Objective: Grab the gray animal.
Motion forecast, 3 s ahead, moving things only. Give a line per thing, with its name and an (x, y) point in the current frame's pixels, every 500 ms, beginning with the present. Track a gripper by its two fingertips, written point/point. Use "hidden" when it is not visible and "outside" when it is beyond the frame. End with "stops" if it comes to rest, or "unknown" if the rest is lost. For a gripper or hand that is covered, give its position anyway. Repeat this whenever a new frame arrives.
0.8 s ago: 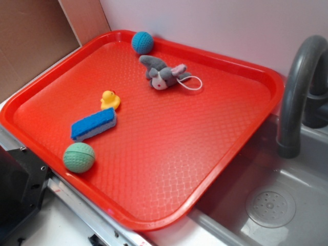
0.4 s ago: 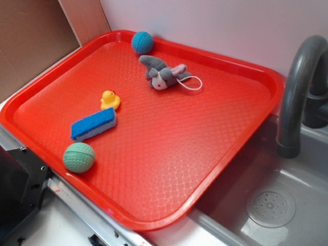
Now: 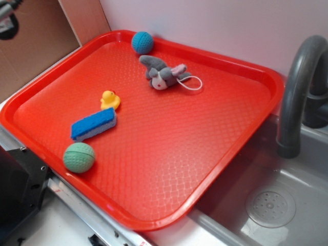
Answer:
gray plush bunny: (164, 74) (164, 74) (164, 74) (164, 74) (165, 74) (170, 73) (177, 72)
black robot gripper: (9, 38)/(31, 0) (43, 45)/(67, 4) (74, 59)/(97, 22) (105, 74)/(127, 41) (130, 87)/(151, 57) (143, 92)/(162, 63) (155, 92)/(171, 66)

